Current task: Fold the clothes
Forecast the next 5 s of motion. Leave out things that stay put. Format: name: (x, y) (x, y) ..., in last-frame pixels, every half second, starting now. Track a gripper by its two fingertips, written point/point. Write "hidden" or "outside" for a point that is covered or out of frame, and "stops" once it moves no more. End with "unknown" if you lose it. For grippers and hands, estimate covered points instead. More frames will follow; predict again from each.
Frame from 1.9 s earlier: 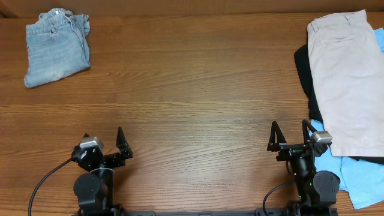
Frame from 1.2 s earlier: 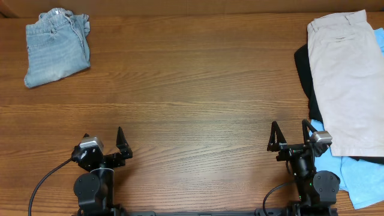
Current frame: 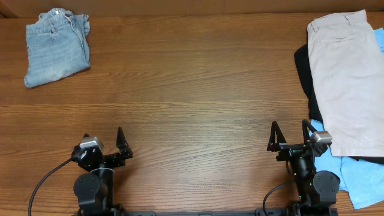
robot's left gripper: (88, 135)/(119, 128) (94, 133)/(125, 129) (84, 114)/(121, 114) (84, 90)/(119, 87) (103, 88)/(131, 83) (113, 77)/(139, 75) (115, 76)/(142, 74) (114, 75)/(142, 74) (114, 76)/(142, 75) (114, 76)/(142, 75) (113, 70)/(141, 69)
robot's right gripper: (274, 122)/(303, 120) (273, 121)/(303, 116) (287, 110)/(320, 104) (284, 65)/(318, 68) (290, 59)/(321, 66) (301, 78)/(325, 82) (319, 86)/(340, 91) (305, 80)/(327, 83) (311, 81)/(326, 83) (320, 82)/(320, 82) (322, 73)/(323, 73)

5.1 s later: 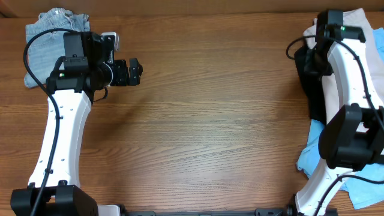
beige shorts: (350, 83) (303, 92) (272, 99) (262, 101) (262, 101) (262, 101) (223, 90) (199, 83) stops
robot's left gripper: (113, 69)/(141, 68) (97, 69)/(126, 66) (83, 70)/(113, 66) (160, 71)/(184, 82) (190, 94)/(208, 113) (186, 94)/(204, 111) (140, 65)/(164, 76) (115, 64)/(139, 77) (135, 80)/(162, 87) (131, 111)/(154, 109) (136, 135)/(150, 131)
robot's right gripper: (320, 72)/(320, 72) (231, 87)/(232, 87) (165, 119)/(185, 108) (250, 57)/(276, 63) (271, 53)/(297, 62) (272, 53)/(298, 62) (271, 53)/(298, 62) (253, 63)/(280, 69) (246, 69)/(274, 75) (246, 68)/(274, 74) (246, 67)/(274, 72)

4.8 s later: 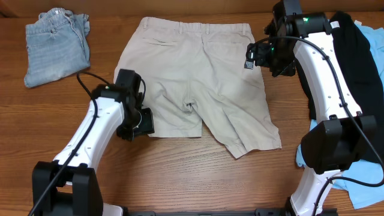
beige shorts: (199, 83) (199, 83) (199, 83) (199, 83) (197, 88) (195, 94) (195, 94) (195, 94) (201, 106) stops
robot's left gripper: (138, 134)/(152, 131) (136, 130)/(148, 126) (136, 131)/(146, 127) (141, 126)/(144, 125) (128, 146)/(129, 146) (104, 143)/(134, 139) (113, 79)/(143, 78) (120, 69)/(150, 72) (134, 60)/(162, 67) (163, 88)/(185, 99) (152, 126)/(178, 127)
robot's right gripper: (246, 67)/(274, 72) (246, 67)/(274, 71) (246, 67)/(274, 71) (246, 68)/(274, 73) (246, 68)/(274, 73) (247, 75)/(275, 80) (227, 104)/(252, 106) (234, 129)/(259, 133) (238, 147)/(265, 153) (246, 113)/(274, 122) (248, 111)/(275, 119)

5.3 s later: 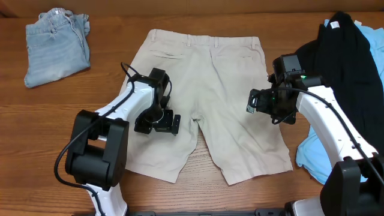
beige shorts: (201, 106) (182, 98) (180, 98) (179, 98) (177, 98) (201, 112) (202, 114) (202, 114) (201, 113) stops
robot's left gripper: (148, 133)/(174, 133) (115, 95)/(141, 93) (115, 48)/(143, 49) (144, 50)/(174, 56) (147, 56)/(177, 61) (153, 64)/(182, 69) (152, 109)/(179, 113) (154, 115)/(180, 117) (138, 95)/(163, 97) (132, 77)/(157, 81) (126, 77)/(150, 80)
robot's right gripper: (248, 109)/(276, 117) (247, 99)/(275, 107) (242, 71)/(265, 77) (246, 70)/(259, 73) (250, 74)/(250, 74) (287, 108)/(287, 108) (280, 121)/(299, 133) (280, 110)/(305, 125) (278, 99)/(301, 113) (277, 90)/(299, 104) (277, 85)/(299, 99)

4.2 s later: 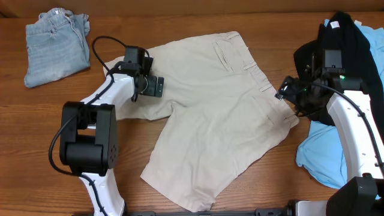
beige shorts: (200, 113) (199, 113) (198, 112) (197, 112) (197, 112) (197, 112) (197, 112) (197, 112) (184, 109) (166, 102) (164, 101)
robot's left gripper: (134, 84)/(159, 87) (129, 72)/(153, 76) (124, 93)/(149, 94) (124, 106)/(149, 106) (123, 118)/(149, 115) (131, 97)/(161, 97) (141, 138)/(166, 139) (146, 149)/(163, 149) (141, 139)/(141, 139) (105, 104)/(105, 104) (85, 102)/(115, 100)
robot's right gripper: (277, 94)/(300, 108) (277, 86)/(299, 100) (277, 85)/(299, 99) (277, 86)/(299, 99) (276, 85)/(300, 98) (276, 88)/(300, 101) (274, 88)/(299, 100) (274, 86)/(299, 99) (274, 82)/(300, 95) (267, 66)/(292, 77) (213, 74)/(235, 70)

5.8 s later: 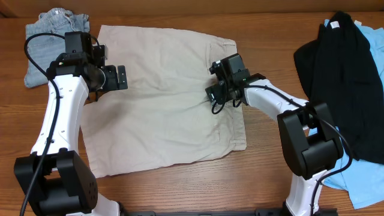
beige shorts: (162, 100) (180, 89) stops
robot's left gripper: (96, 84)/(125, 80) (108, 81)/(136, 79) (98, 83)/(129, 73) (82, 98)/(120, 84) (82, 150)/(113, 126) (101, 169)/(121, 140) (110, 168)/(125, 143) (118, 170)/(127, 147) (119, 159)/(120, 155) stops
robot's right gripper: (210, 96)/(230, 86) (227, 80)/(249, 74) (230, 53)/(258, 51) (245, 44)/(279, 45) (250, 63)/(284, 71) (261, 90)/(295, 103) (254, 108)/(285, 117) (252, 108)/(284, 116) (250, 109)/(278, 118) (246, 120)/(263, 129) (249, 130)/(263, 138)

